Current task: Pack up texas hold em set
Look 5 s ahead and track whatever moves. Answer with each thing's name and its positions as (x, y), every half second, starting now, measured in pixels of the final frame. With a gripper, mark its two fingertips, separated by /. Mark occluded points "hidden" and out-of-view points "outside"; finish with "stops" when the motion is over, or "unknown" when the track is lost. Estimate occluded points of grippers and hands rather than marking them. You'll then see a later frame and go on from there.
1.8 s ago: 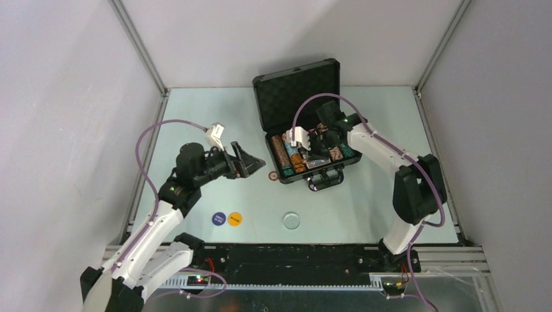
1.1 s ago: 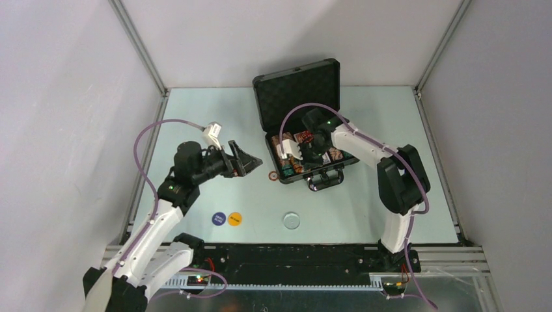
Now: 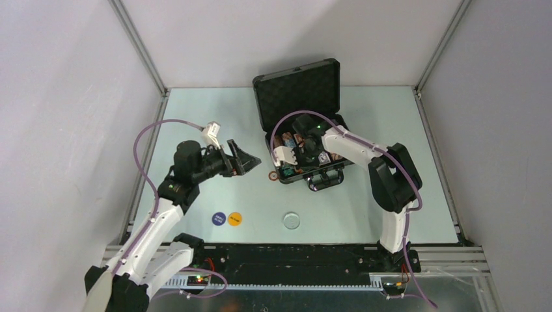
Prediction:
black poker case: (305, 122) (305, 122) (305, 122) (305, 122) (305, 122) (305, 122) (305, 122) (305, 122) (307, 113) stops
robot's right gripper: (304, 169)/(304, 169) (303, 170)/(303, 170) (303, 170)/(303, 170) (303, 169)/(303, 169) (303, 169)/(303, 169) (298, 167)/(298, 167) (298, 166)/(298, 166) (298, 165)/(298, 165) (290, 144)/(290, 144) stops

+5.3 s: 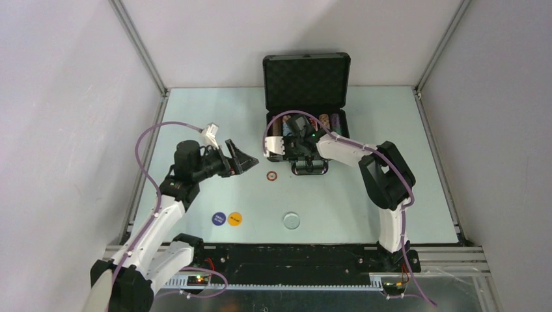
robot's left gripper: (242, 163)/(257, 160) (242, 163)/(257, 160) (243, 163)/(257, 161) (243, 164)/(257, 160) (238, 170)/(253, 163) (230, 170)/(245, 162) stops
robot's right gripper: (289, 149)/(289, 149) (290, 148)/(289, 141) (288, 145)/(288, 138) (286, 141)/(288, 134) (264, 162)/(269, 158) (262, 167)/(283, 163) (261, 171)/(278, 168) (267, 176)/(281, 172) (265, 175)/(276, 173) (267, 175)/(275, 173) (276, 179)/(284, 176)

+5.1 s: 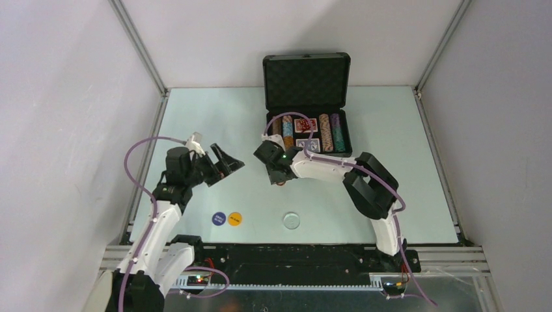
orange poker chip: (280, 181) (269, 199) (231, 241) (231, 241) (231, 241) (231, 241) (231, 241) (232, 241) (233, 241) (234, 241) (254, 187)
robot's left gripper: (228, 172)/(243, 163) (244, 177)/(256, 167) (244, 175)/(256, 165) (235, 174)/(247, 162) (201, 157)/(213, 143) stops
robot's right gripper: (276, 179)/(284, 177) (277, 182)/(284, 179) (284, 161)/(295, 158) (279, 187)/(290, 182) (246, 232)/(253, 221) (233, 245)/(239, 231) (230, 244)/(234, 233) (228, 245)/(231, 238) (228, 242)/(229, 241) (230, 239)/(230, 239) (247, 189)/(247, 189)

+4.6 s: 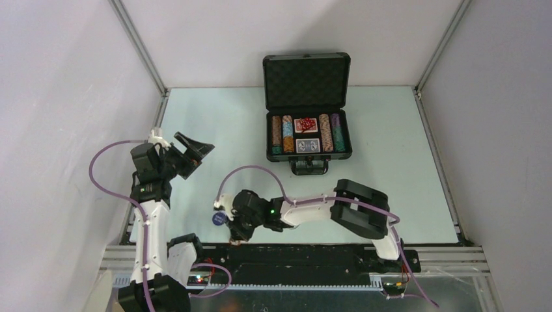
orange poker chip: (235, 241) (259, 171) (292, 138) (291, 140) (288, 143) (289, 144) (290, 145) (291, 146) (289, 147) (288, 147) hidden
robot's right gripper: (232, 237)/(232, 237) (258, 167)/(258, 167) (296, 129)/(296, 129) (286, 141)/(286, 141) (286, 144)/(286, 144) (287, 143)/(287, 143) (286, 145)/(286, 145) (287, 147)/(287, 147) (287, 152)/(287, 152) stops

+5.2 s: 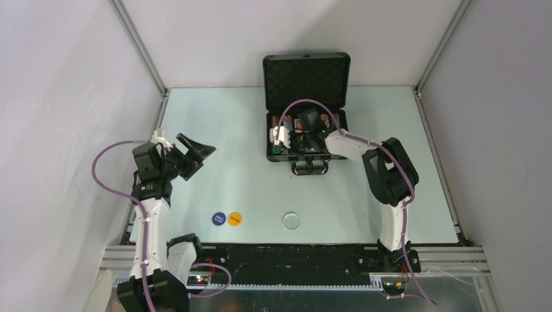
robot's right gripper: (285, 151)/(285, 151) (285, 151)/(285, 151) (286, 151)/(286, 151) (287, 150)/(287, 150) (291, 149)/(291, 149) (291, 148)/(291, 148) (291, 148)/(291, 148) (290, 147)/(290, 147) (290, 122)/(290, 122) (289, 140)/(289, 140) (288, 146)/(288, 146)

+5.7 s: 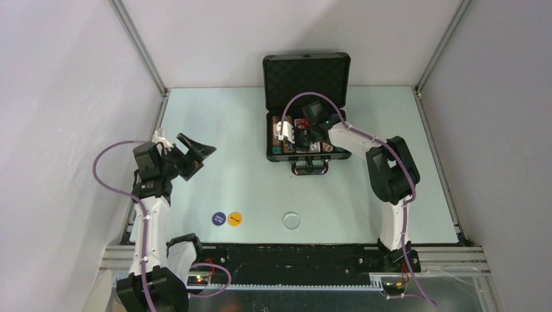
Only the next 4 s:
robot's right gripper: (288, 149)/(288, 149) (287, 148)/(287, 148) (287, 148)/(287, 146) (286, 148)/(285, 144) (284, 147)/(284, 141) (285, 138)/(285, 132) (290, 135)/(293, 129) (307, 145)/(312, 144) (307, 162)/(319, 162)

